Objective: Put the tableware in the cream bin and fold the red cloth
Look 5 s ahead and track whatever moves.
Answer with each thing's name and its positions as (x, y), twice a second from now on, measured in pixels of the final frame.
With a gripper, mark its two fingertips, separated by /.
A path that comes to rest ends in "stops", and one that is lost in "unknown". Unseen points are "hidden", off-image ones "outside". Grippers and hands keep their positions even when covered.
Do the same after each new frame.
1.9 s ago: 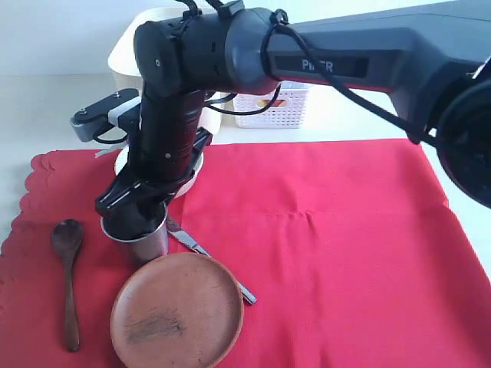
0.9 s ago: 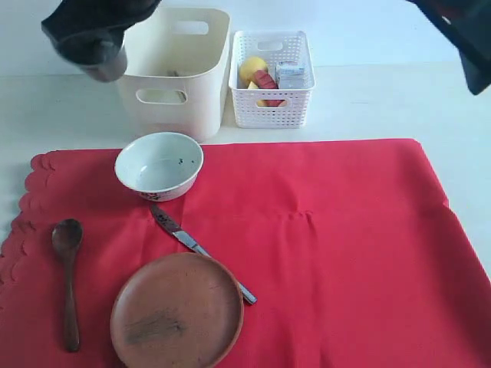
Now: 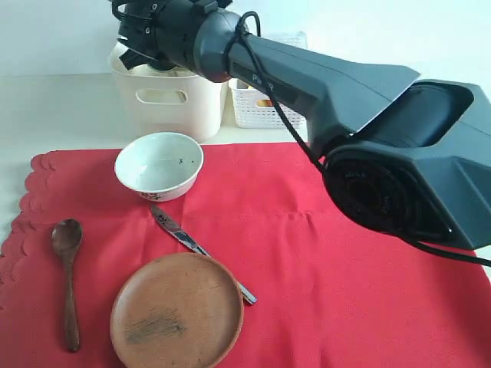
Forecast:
steel cup: (163, 63) (190, 67) (195, 67) (195, 66) (202, 65) stops
robot's right gripper: (182, 32)/(185, 31) (165, 25)/(198, 10) outside outside outside outside outside (474, 130)/(474, 129) outside outside outside

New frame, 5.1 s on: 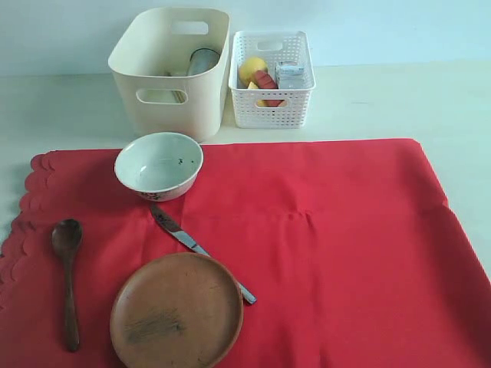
robot's left gripper: outside outside outside outside outside outside outside outside outside (3, 148)/(10, 148) (51, 137)/(85, 138)

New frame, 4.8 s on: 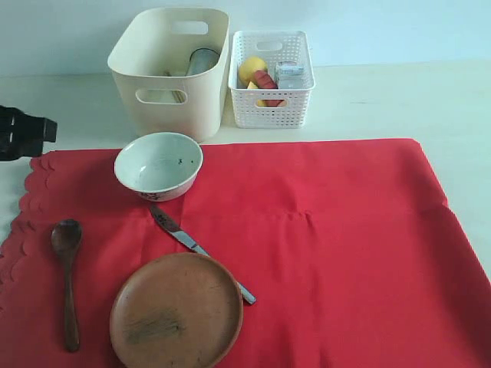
white ceramic bowl: (159, 166) (159, 166) (159, 166) (159, 166) (159, 143) (137, 71) (124, 13) (141, 5) (163, 20) (171, 51) (167, 92)
robot's left gripper: (33, 148)/(62, 148) (95, 124)/(126, 127) (131, 152)/(159, 153) (142, 177)/(168, 177) (160, 173)/(163, 173) (124, 51)/(128, 51) outside outside (156, 14)/(159, 14) (163, 45)/(169, 46) (162, 55)/(180, 59)

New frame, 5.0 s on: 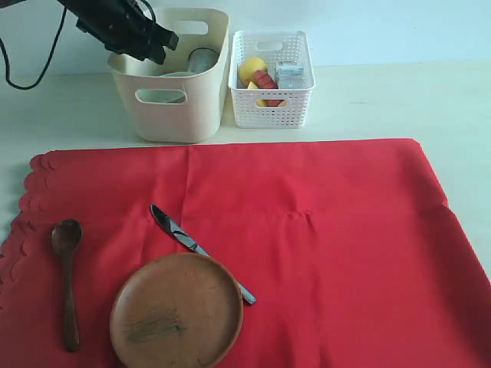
dark wooden spoon: (68, 280) (68, 280) (68, 280) (68, 280) (68, 280) (68, 280) (68, 280) (69, 281) (77, 190) (103, 118) (130, 45)
robot's left gripper: (162, 55)/(180, 59) (137, 7)/(167, 9) (87, 56)/(125, 58) (34, 225)/(77, 224) (59, 268)/(100, 266) (72, 288)/(112, 285) (72, 293)/(111, 291) (84, 291)/(94, 291) (91, 204)/(101, 205) (100, 45)/(110, 46) outside

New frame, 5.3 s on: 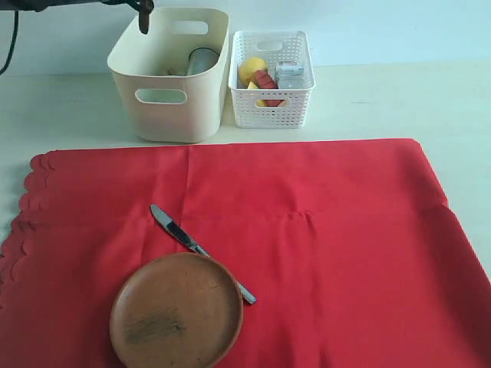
dark wooden spoon: (146, 2) (167, 12) (176, 38) (167, 81) stops
brown wooden plate: (176, 311) (176, 311) (176, 311) (176, 311) (176, 311) (176, 311) (176, 311) (176, 311) (177, 312) (182, 309) (193, 284)
robot's left gripper: outside (183, 16)/(190, 17) (190, 49)/(198, 51) (166, 19)/(204, 27) (142, 69)/(174, 77) (127, 165)/(157, 173) (118, 291)/(150, 295) (120, 302)/(153, 300) (132, 305)/(163, 303) (145, 315)/(175, 312) (156, 310)/(164, 309)

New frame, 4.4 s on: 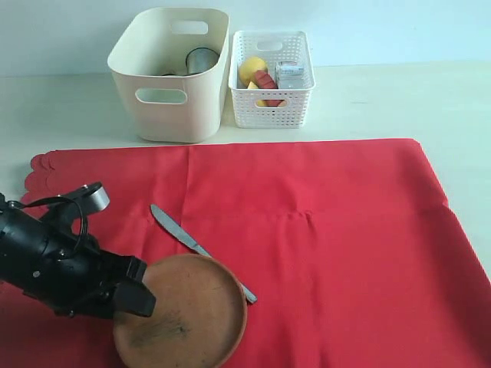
brown wooden plate: (180, 314) (191, 289) (201, 265) (192, 194) (177, 111) (163, 28) (173, 51) (174, 81) stops
robot's left gripper: (144, 311)/(174, 308) (156, 313)/(163, 313) (158, 268)/(164, 268) (151, 84)/(158, 82) outside (137, 17)/(142, 15) (148, 44)/(153, 43) (141, 45)/(165, 39) (143, 28)/(159, 21) (188, 100)/(188, 100) (212, 211)/(212, 212)

